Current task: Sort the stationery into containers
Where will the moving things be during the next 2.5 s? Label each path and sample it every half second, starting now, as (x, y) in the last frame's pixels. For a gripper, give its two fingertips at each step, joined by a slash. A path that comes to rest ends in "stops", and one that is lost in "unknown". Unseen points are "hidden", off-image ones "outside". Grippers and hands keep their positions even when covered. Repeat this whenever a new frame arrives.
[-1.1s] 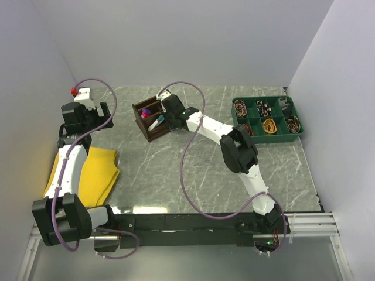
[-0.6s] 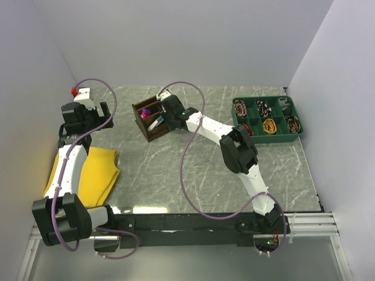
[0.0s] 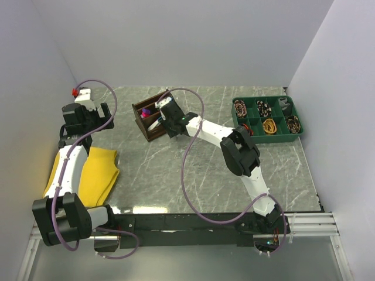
robot's right gripper: (171, 133)/(176, 129) (175, 125)/(175, 125) (175, 125)/(175, 125) (174, 123)/(174, 123) (178, 134)/(191, 125) (197, 125)/(214, 116)

